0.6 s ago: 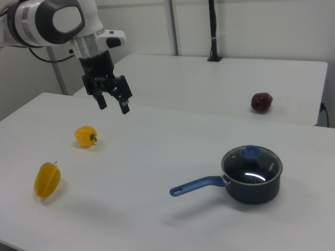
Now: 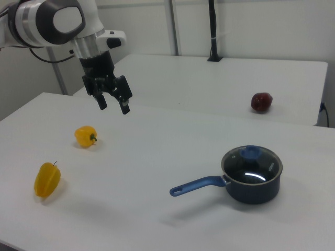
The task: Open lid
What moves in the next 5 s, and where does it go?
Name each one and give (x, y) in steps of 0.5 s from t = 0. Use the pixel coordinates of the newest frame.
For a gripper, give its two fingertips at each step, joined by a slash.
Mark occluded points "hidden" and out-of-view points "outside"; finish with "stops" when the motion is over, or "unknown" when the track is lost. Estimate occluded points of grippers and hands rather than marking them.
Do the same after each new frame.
glass lid with blue knob: (252, 164) (252, 164) (252, 164) (252, 164) (252, 164) (252, 163) (252, 162) (252, 161) (213, 153) (168, 144) (144, 142)
black robot gripper: (103, 108)/(126, 112) (153, 112)/(176, 120) (202, 118)/(223, 129) (244, 142)/(259, 149) (250, 149)/(263, 155) (249, 150)/(261, 156) (249, 151)/(260, 157) (249, 153)/(260, 157) (210, 144)/(220, 149) (166, 134)/(175, 139) (141, 131)/(151, 136)

